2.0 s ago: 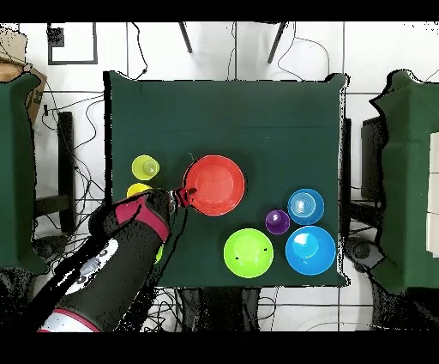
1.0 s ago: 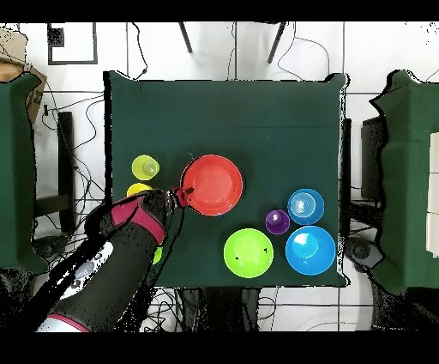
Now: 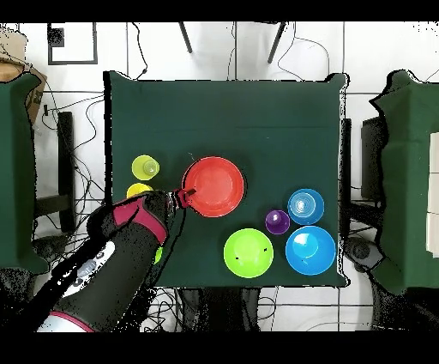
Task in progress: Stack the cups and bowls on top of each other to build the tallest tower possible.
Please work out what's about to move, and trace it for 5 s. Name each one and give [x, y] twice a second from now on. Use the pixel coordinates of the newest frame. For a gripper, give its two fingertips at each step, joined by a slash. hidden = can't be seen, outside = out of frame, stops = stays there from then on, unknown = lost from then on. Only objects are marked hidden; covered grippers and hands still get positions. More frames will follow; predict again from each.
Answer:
red bowl: [214, 187] [216, 190] [219, 197] [224, 205] [225, 206] [224, 206] [221, 206] [215, 206] [212, 206] [214, 210] [215, 211]
robot gripper: [195, 191]/[192, 194] [197, 194]/[193, 197] [200, 202]/[197, 205] [205, 209]/[202, 212] [206, 211]/[203, 213] [205, 211]/[202, 214] [203, 211]/[200, 214] [198, 211]/[195, 214] stops

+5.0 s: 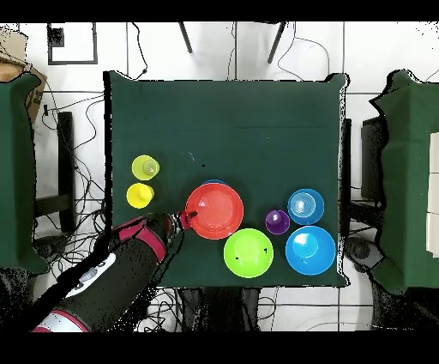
red bowl: [215, 211] [215, 211] [216, 209] [218, 207] [219, 206] [219, 206] [219, 206] [219, 205] [219, 204] stops

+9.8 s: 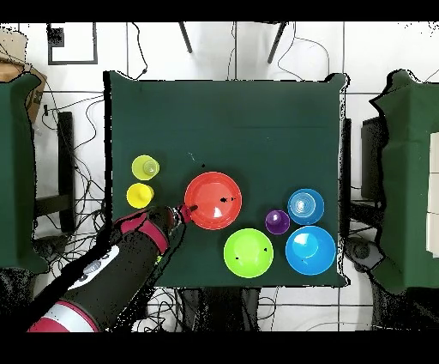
robot gripper: [198, 207]/[194, 209] [198, 207]/[194, 209] [198, 207]/[194, 209] [201, 206]/[191, 211] [202, 205]/[190, 212] [200, 205]/[187, 212] [195, 205]/[182, 212] [191, 205]/[178, 213] [194, 204]/[183, 211] [212, 200]/[201, 207] [221, 207]/[210, 214]

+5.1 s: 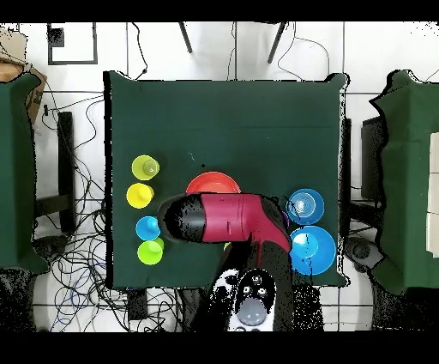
robot gripper: [222, 208]/[212, 215] [225, 204]/[215, 211] [224, 201]/[214, 207] [222, 203]/[212, 210] [220, 203]/[210, 209] [221, 201]/[210, 208] [221, 202]/[211, 209] [219, 205]/[208, 212] [216, 210]/[206, 216] [213, 212]/[202, 219] [211, 212]/[201, 219]

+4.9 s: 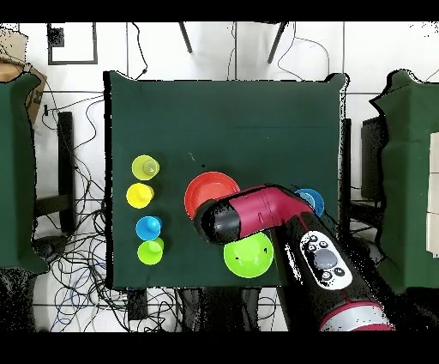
red bowl: [213, 201] [213, 201] [213, 201] [213, 201] [213, 201] [213, 201] [217, 205] [219, 212] stops
robot gripper: [211, 212]/[201, 219] [211, 212]/[201, 219] [211, 212]/[201, 219] [211, 212]/[200, 219] [210, 213]/[200, 220] [214, 217]/[203, 223] [219, 222]/[208, 229] [221, 227]/[211, 234] [221, 228]/[211, 235] [217, 225]/[207, 232] [209, 224]/[199, 231]

